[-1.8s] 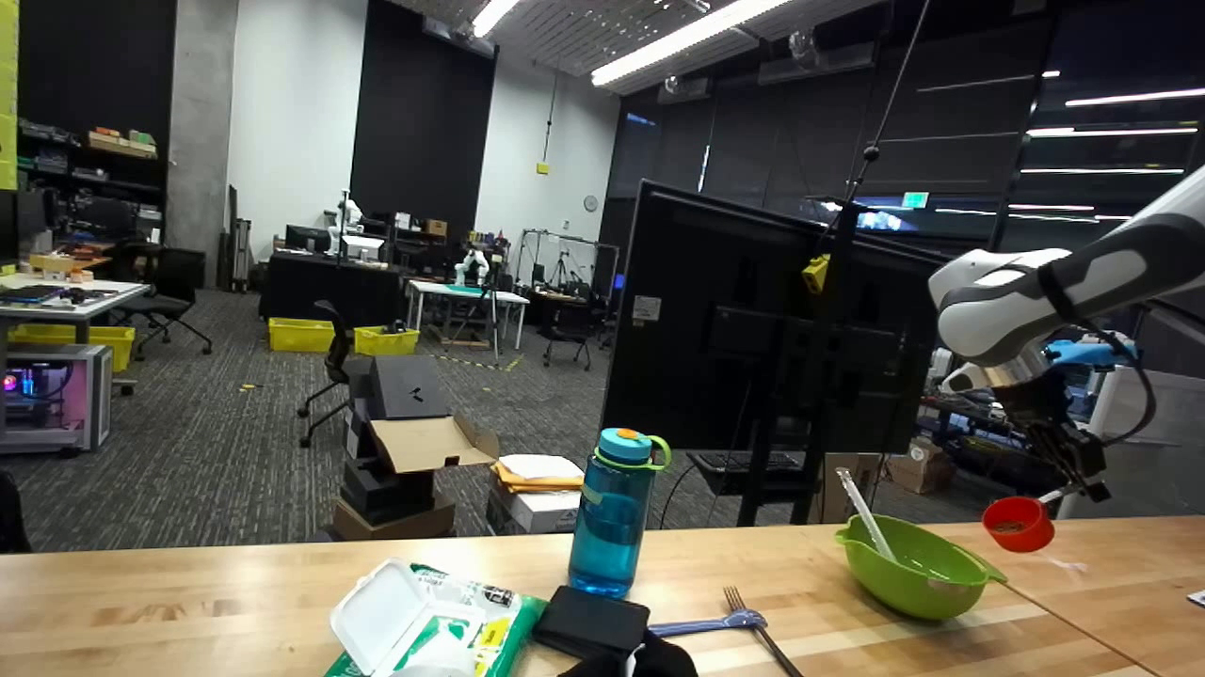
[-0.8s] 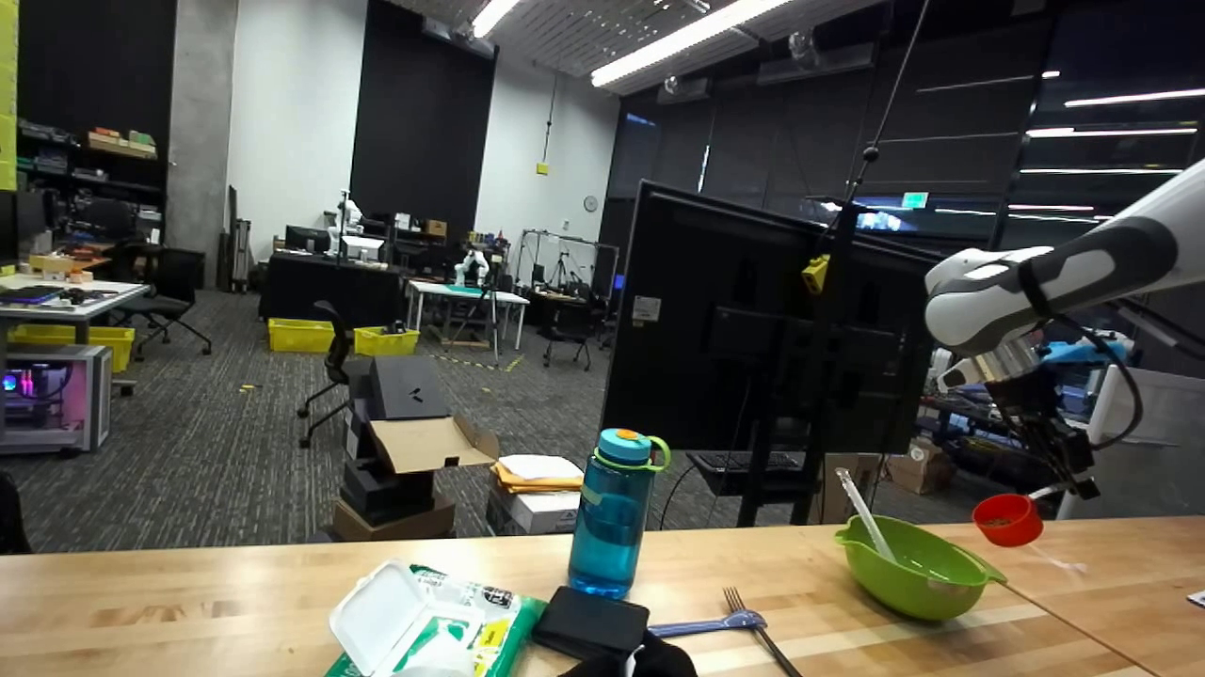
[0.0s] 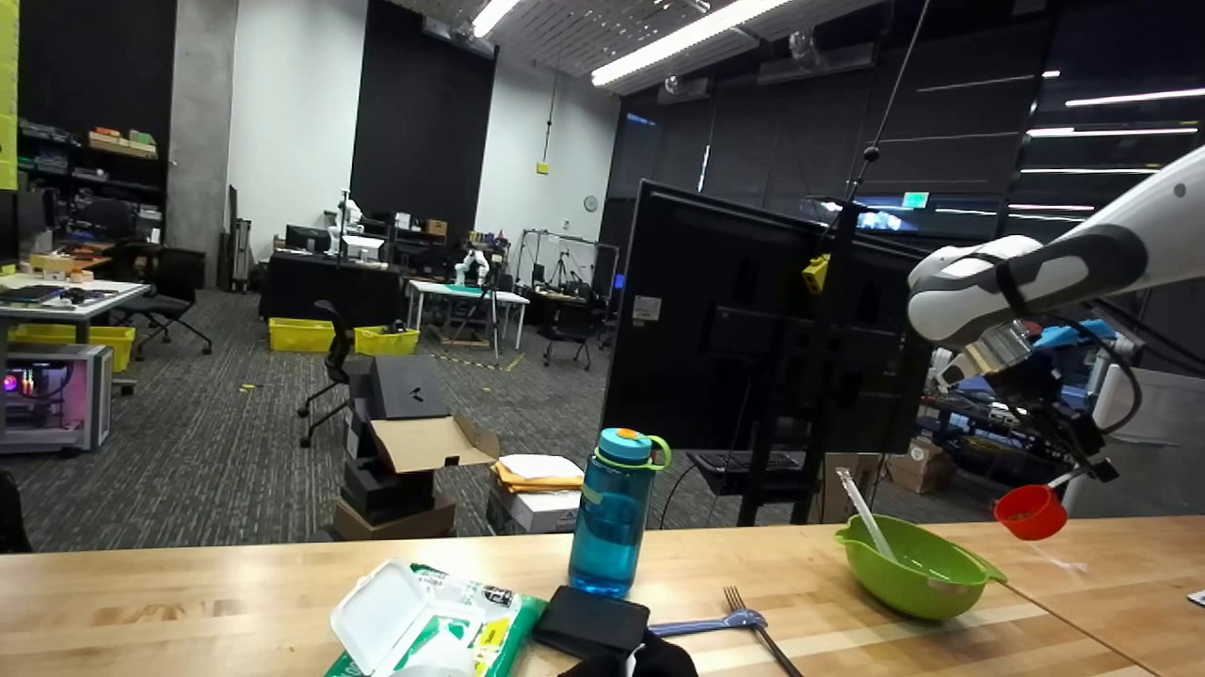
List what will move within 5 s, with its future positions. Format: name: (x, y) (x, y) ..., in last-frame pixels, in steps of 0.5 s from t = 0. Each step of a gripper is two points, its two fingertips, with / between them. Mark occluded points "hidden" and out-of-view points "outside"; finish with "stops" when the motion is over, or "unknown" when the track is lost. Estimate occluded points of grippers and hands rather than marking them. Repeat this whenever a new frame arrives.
red measuring cup with metal handle: (1036, 510) (1042, 508) (1024, 506) (1010, 507) (1004, 505) (1017, 501) (1021, 499) (1019, 498) (1016, 497) (996, 486) (968, 482)
gripper: (1102, 477)/(1111, 480) (1106, 473)/(1115, 475) (1087, 472)/(1094, 474) (1065, 473)/(1071, 474) (1059, 468)/(1065, 468) (1071, 458)/(1078, 457) (1074, 456)/(1081, 454) (1072, 456)/(1079, 454) (1071, 456)/(1078, 454) (1047, 442)/(1054, 442) (1016, 444)/(1023, 446)

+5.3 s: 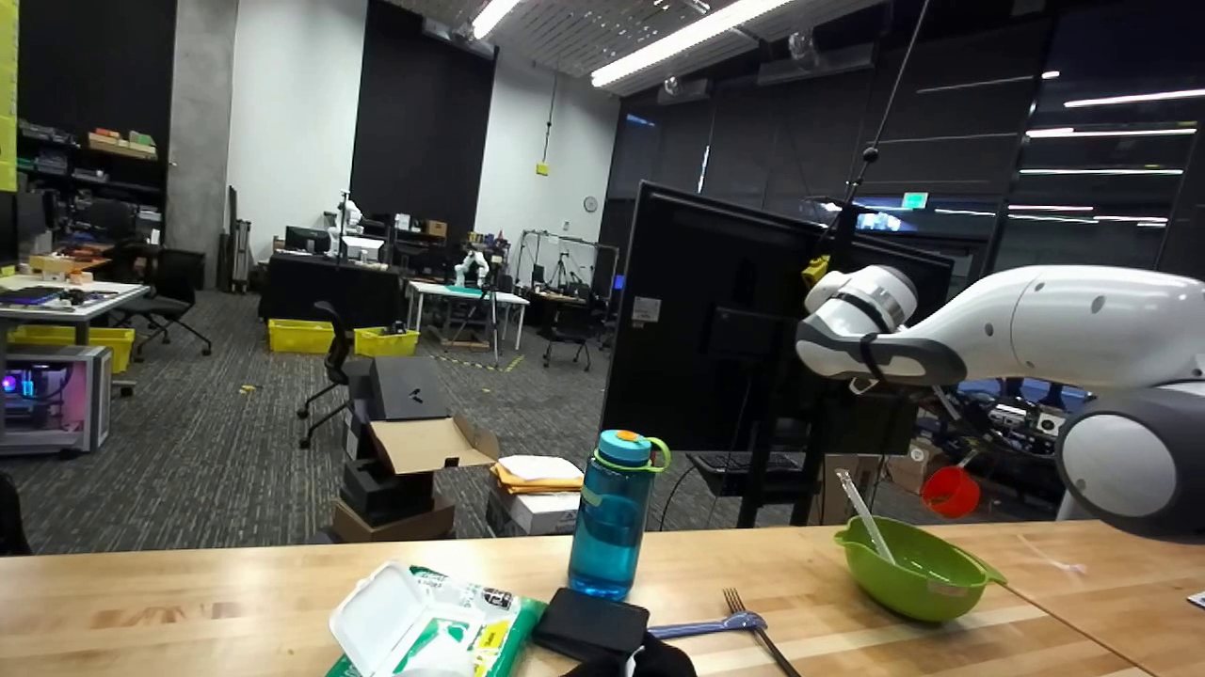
red measuring cup with metal handle: (955, 487) (940, 476) (904, 466) (866, 460) (843, 442) (826, 434) (803, 433) (785, 437) (772, 444) stops
gripper: (1001, 447)/(1007, 449) (983, 432)/(990, 434) (947, 435)/(953, 438) (918, 438)/(922, 443) (893, 429)/(897, 434) (875, 426)/(878, 432) (850, 434)/(853, 439) (829, 443)/(832, 447) (820, 452)/(824, 456) stops

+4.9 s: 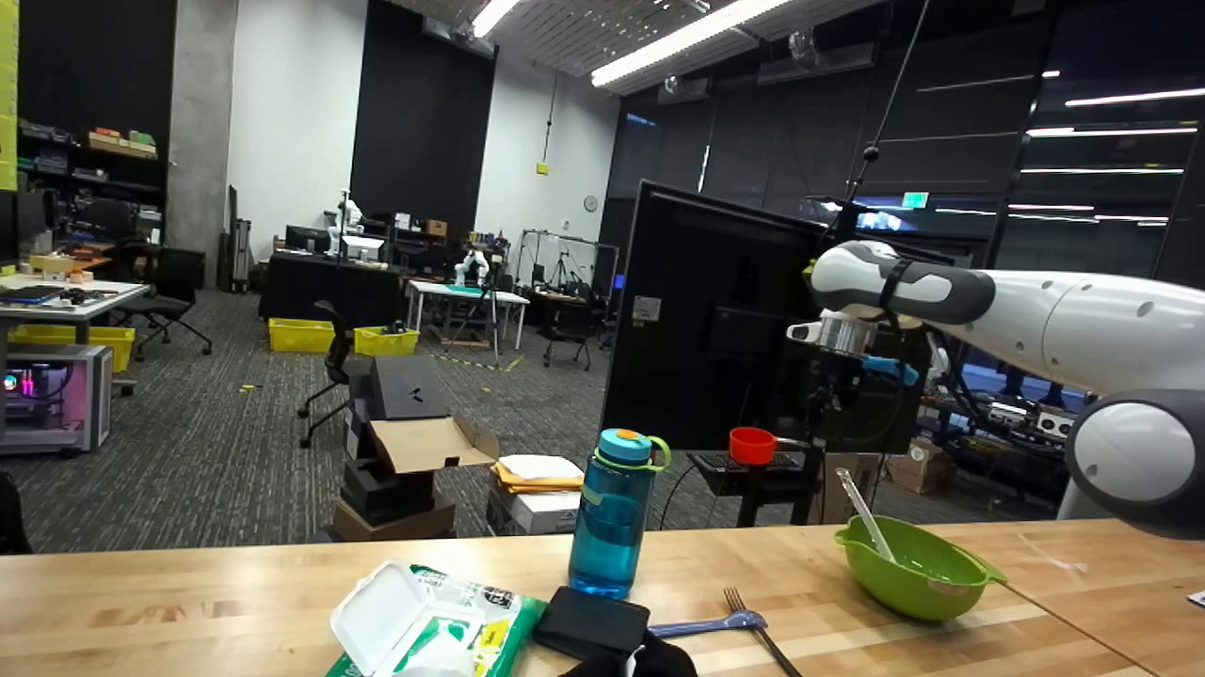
red measuring cup with metal handle: (763, 446) (768, 444) (773, 442) (774, 433) (772, 426) (767, 435) (778, 463) (811, 487) (881, 499) (952, 493) (1002, 481)
gripper: (811, 456)/(814, 459) (819, 457)/(820, 459) (823, 456)/(823, 458) (819, 445)/(817, 447) (815, 440)/(810, 442) (810, 449)/(806, 451) (827, 470)/(827, 472) (867, 489)/(873, 489) (933, 496)/(944, 494) (1009, 485)/(1022, 482) (1059, 475)/(1073, 472)

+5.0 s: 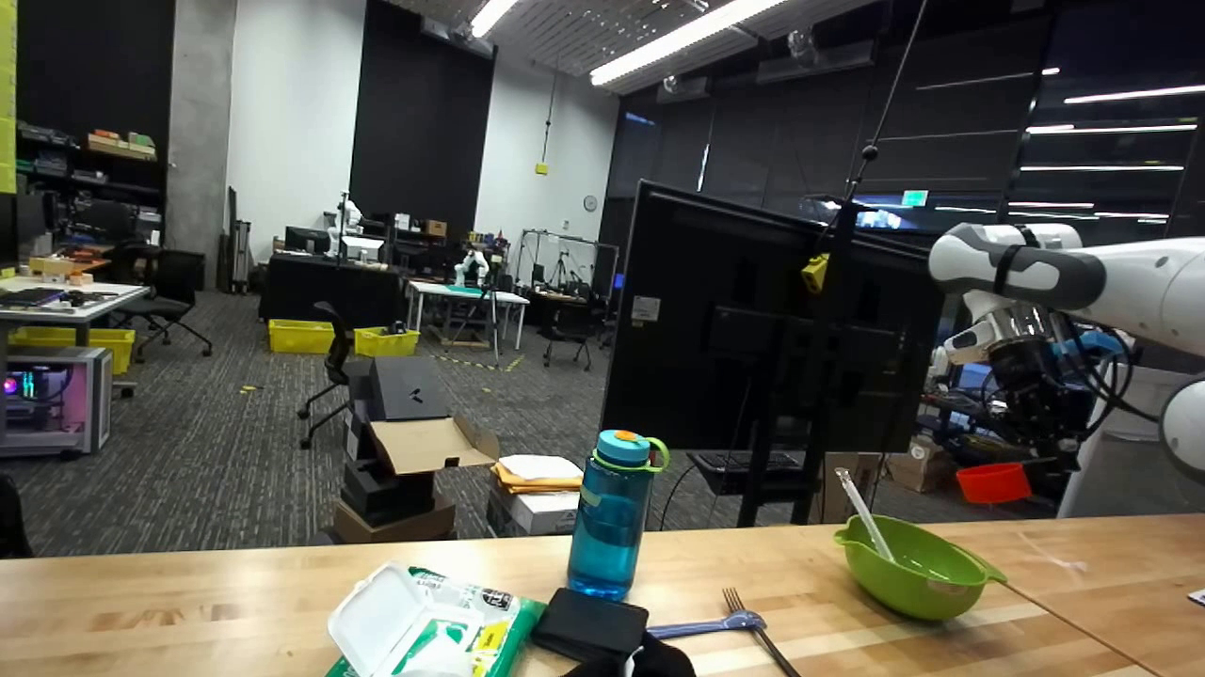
red measuring cup with metal handle: (1002, 481) (1032, 472) (1068, 478) (1035, 486) (1003, 493) (964, 506) (961, 515) (979, 516) (997, 514) (1016, 512) (1025, 512)
gripper: (1059, 475)/(1073, 472) (1092, 478)/(1108, 475) (1134, 485)/(1151, 482) (1130, 481)/(1145, 479) (1076, 479)/(1088, 478) (1015, 489)/(1024, 490) (1007, 492)/(1015, 493) (1026, 475)/(1033, 475) (1044, 461)/(1049, 460) (1058, 454)/(1061, 452) (1060, 454)/(1063, 454)

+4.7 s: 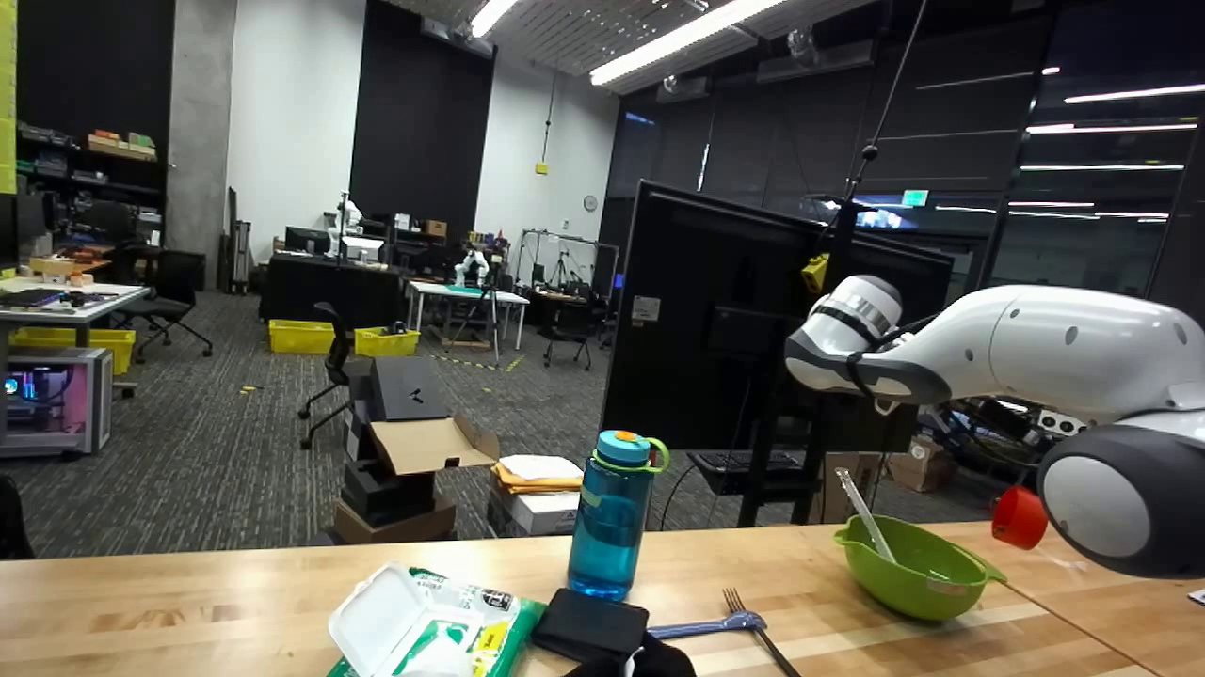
red measuring cup with metal handle: (1022, 512) (1026, 512) (1031, 512) (1040, 510) (1044, 503) (1011, 505) (923, 518) (832, 496) (776, 469) (737, 479) (715, 494)
translucent plastic utensil: (870, 523) (870, 523) (870, 523) (870, 523) (870, 523) (870, 523) (868, 524) (863, 531) (946, 549) (961, 560) (964, 560)
gripper: (1060, 454)/(1062, 454) (1061, 454)/(1063, 454) (1067, 454)/(1068, 454) (1073, 451)/(1074, 452) (1080, 442)/(1081, 444) (1049, 455)/(1049, 459) (973, 493)/(972, 497) (882, 486)/(880, 490) (823, 470)/(821, 473) (784, 483)/(784, 486) (764, 498)/(764, 501)

